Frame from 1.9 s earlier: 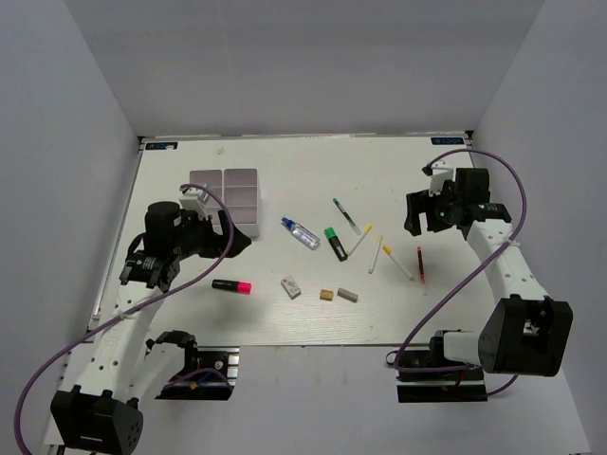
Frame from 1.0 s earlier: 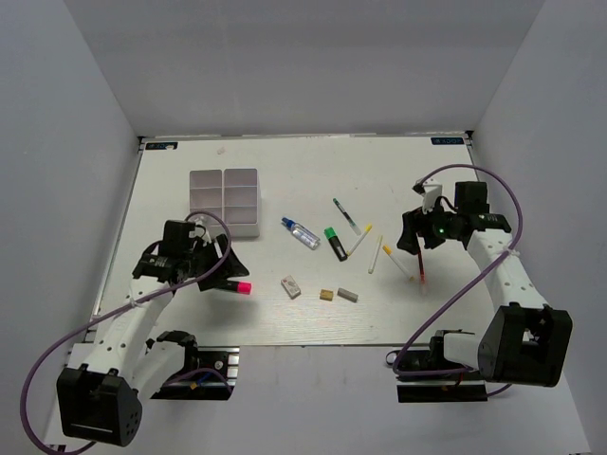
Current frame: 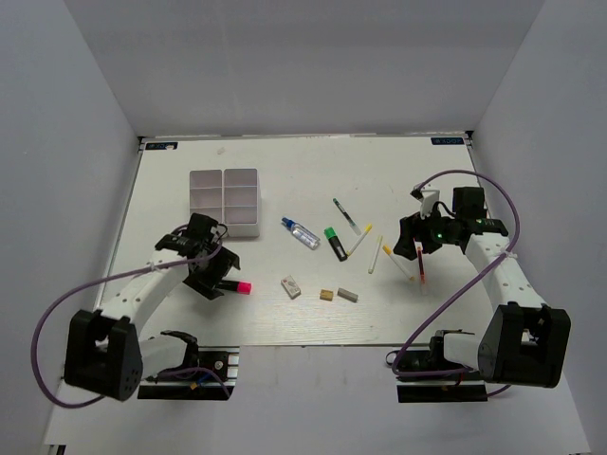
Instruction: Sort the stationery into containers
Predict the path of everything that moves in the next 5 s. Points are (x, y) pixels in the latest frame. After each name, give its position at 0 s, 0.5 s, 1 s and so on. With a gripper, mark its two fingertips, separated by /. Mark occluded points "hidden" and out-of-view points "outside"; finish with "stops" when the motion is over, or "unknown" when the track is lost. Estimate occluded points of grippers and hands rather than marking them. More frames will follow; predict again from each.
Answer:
black highlighter with pink cap: (231, 286) (232, 277) (233, 264) (232, 223) (215, 174) hidden hidden hidden hidden hidden hidden
robot's left gripper: (222, 292)/(237, 270) (222, 295)/(234, 277) (224, 293)/(229, 286) (226, 215)/(234, 210) (200, 159)/(208, 155) (193, 167)/(200, 161) (196, 179)/(202, 173) (198, 176)/(204, 169) (197, 173)/(202, 166) (196, 179)/(201, 171) (192, 188)/(206, 166)
robot's right gripper: (395, 250)/(414, 239) (394, 250)/(414, 239) (395, 251)/(415, 240) (401, 248)/(401, 248) stops

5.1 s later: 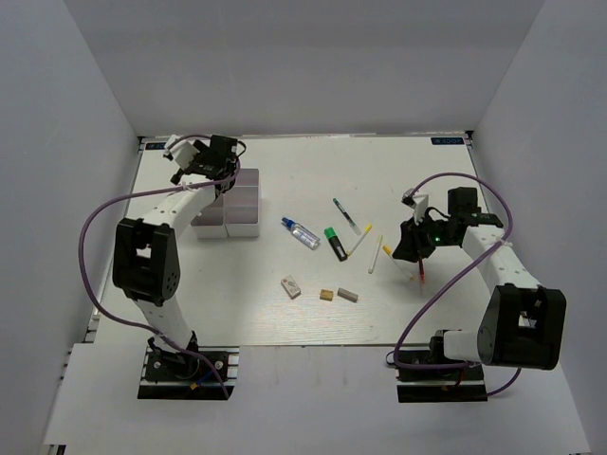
black highlighter with green cap: (336, 244) (336, 244) (336, 244) (336, 244) (333, 234) (278, 170) (220, 169) (204, 176) stops
robot's left gripper: (192, 186)/(206, 164) (198, 203)/(224, 188) (196, 252)/(224, 241) (200, 261)/(227, 248) (209, 278)/(232, 263) (208, 283)/(230, 267) (206, 289)/(227, 272) (205, 294)/(226, 276) (206, 292)/(227, 275) stops
robot's right gripper: (393, 255)/(400, 249) (360, 241)/(368, 231) (325, 237)/(337, 226) (327, 240)/(337, 232) (326, 236)/(331, 231) (264, 166)/(267, 159) (204, 167)/(205, 158) (194, 173)/(195, 165) (198, 173)/(200, 164) (199, 174)/(202, 165) (201, 181)/(204, 169)

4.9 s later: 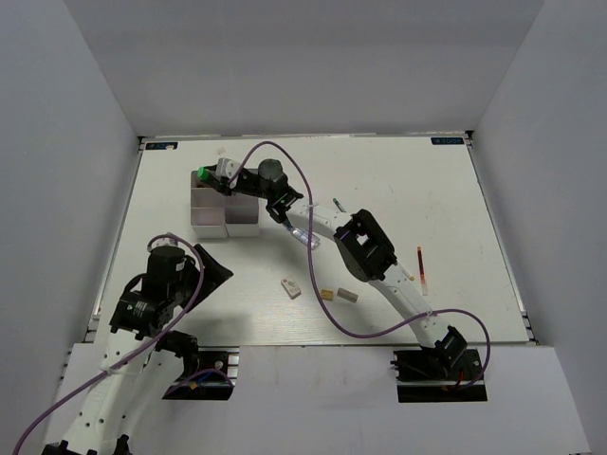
clear bottle with blue cap: (301, 233) (301, 233) (301, 233) (301, 233) (301, 233) (301, 233) (301, 235) (311, 226) hidden hidden (230, 153)
robot's left gripper: (208, 291)/(230, 273) (223, 279)/(244, 263) (256, 272)/(275, 262) (302, 230)/(326, 215) (297, 240)/(319, 225) (290, 237)/(309, 225) (289, 231)/(298, 226) (300, 194)/(312, 192) (246, 161)/(257, 155) (223, 158)/(233, 153) (225, 159)/(234, 154)
robot's right gripper: (201, 180)/(204, 168) (216, 165)/(223, 149) (327, 134)/(334, 128) (382, 193)/(393, 188) (391, 210)/(402, 206) (391, 217)/(401, 213) (390, 223)/(400, 219) (389, 228)/(389, 228) (385, 234)/(385, 234) stops

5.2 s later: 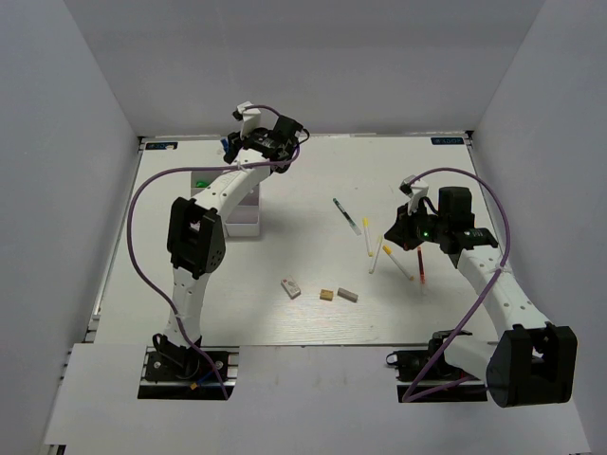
clear bottle with blue cap: (230, 153) (231, 154) (232, 157) hidden hidden (238, 179) stops
green pen: (346, 216) (346, 216) (346, 216) (346, 216) (346, 216) (346, 216) (346, 216) (342, 212) (311, 193) (240, 176) (199, 185)
robot's left gripper: (224, 158)/(233, 153) (225, 159)/(234, 154) (226, 162)/(234, 158) (217, 173)/(237, 161) (225, 181)/(255, 167) (226, 258)/(255, 249) (227, 293)/(253, 278) (229, 305)/(253, 288) (231, 309)/(254, 292) (225, 319)/(247, 299) (226, 323)/(248, 303)
robot's right gripper: (385, 235)/(385, 235) (386, 237)/(386, 237) (384, 237)/(385, 237) (382, 239)/(384, 237) (374, 239)/(387, 232) (339, 216)/(354, 204) (335, 220)/(349, 208) (337, 211)/(338, 210) (305, 179)/(305, 179) (222, 164)/(222, 164) (190, 182)/(190, 182)

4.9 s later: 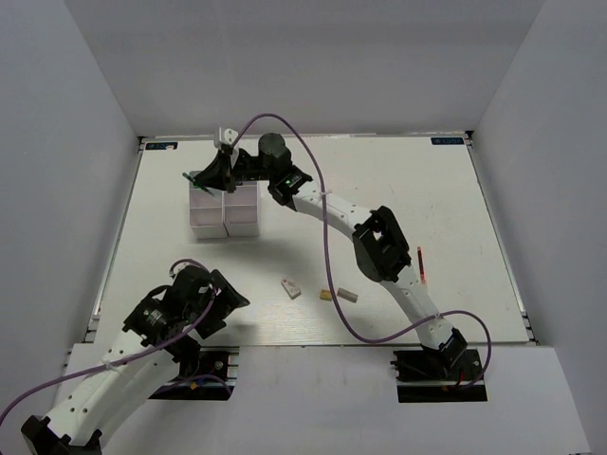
green pen: (200, 186) (191, 184) (195, 196) (196, 204) stops
red pen: (421, 270) (421, 270) (421, 270) (421, 270) (421, 270) (421, 270) (421, 270) (421, 270) (419, 269) (369, 172) (260, 162)
robot's left gripper: (225, 322)/(247, 302) (227, 325)/(250, 307) (227, 326)/(251, 309) (261, 286)/(266, 284) (300, 260)/(318, 257) (312, 266)/(332, 265) (305, 262)/(325, 262) (287, 264)/(309, 262) (269, 281)/(291, 277) (255, 301)/(277, 292) (251, 312)/(272, 304)
robot's right gripper: (192, 180)/(192, 180) (184, 178)/(184, 178) (189, 193)/(194, 177) (219, 143)/(222, 137) (361, 170)/(367, 166) (405, 255)/(420, 250) (411, 266)/(427, 263) (416, 258)/(428, 257) (415, 255)/(415, 255) (365, 154)/(365, 154) (253, 147)/(253, 147)

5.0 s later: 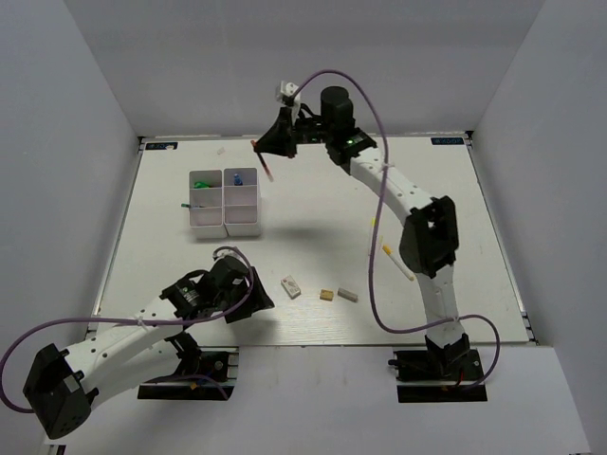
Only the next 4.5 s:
red pen: (262, 161) (207, 183) (203, 187) (200, 197) (198, 204) stops
white eraser with printed sleeve: (290, 286) (290, 286) (290, 286) (290, 286) (290, 286) (290, 286) (290, 286) (298, 276) (300, 241) (269, 204)
robot's left gripper: (251, 312)/(272, 304) (253, 317)/(274, 309) (256, 317)/(276, 310) (260, 312)/(282, 305) (277, 287)/(291, 281) (279, 294)/(300, 286) (281, 293)/(301, 286) (290, 288)/(299, 285) (302, 231)/(311, 228) (265, 205)/(273, 199)
robot's right gripper: (253, 147)/(253, 147) (201, 172)/(201, 172) (194, 177)/(194, 177) (198, 189)/(200, 173) (263, 106)/(273, 94) (383, 201)/(396, 196) (387, 215)/(400, 210) (387, 232)/(399, 227) (391, 239)/(391, 239) (390, 245)/(390, 245)

